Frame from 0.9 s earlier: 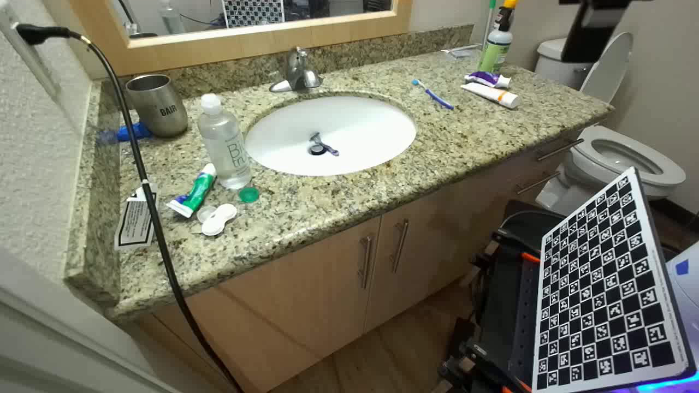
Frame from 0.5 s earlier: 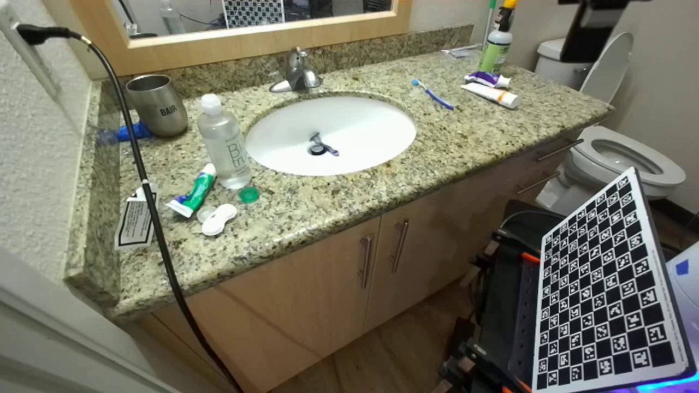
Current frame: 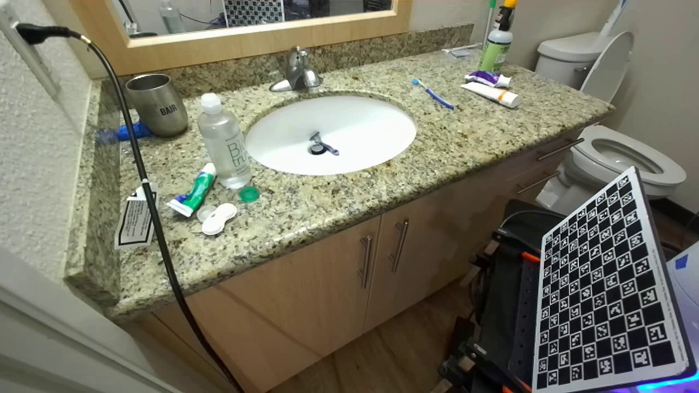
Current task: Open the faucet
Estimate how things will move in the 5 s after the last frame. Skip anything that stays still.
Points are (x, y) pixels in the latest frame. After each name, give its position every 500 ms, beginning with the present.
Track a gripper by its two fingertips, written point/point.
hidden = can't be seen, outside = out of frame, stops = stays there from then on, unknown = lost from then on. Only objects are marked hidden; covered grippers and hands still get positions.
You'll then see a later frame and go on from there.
gripper: outside outside outside/(348, 6) (350, 17)/(311, 33) (341, 16)/(303, 24) (319, 32)/(282, 37) (325, 40)/(291, 49) (330, 45)/(296, 54) (315, 50)/(296, 55) (306, 49)/(295, 50) (301, 11)/(289, 8)

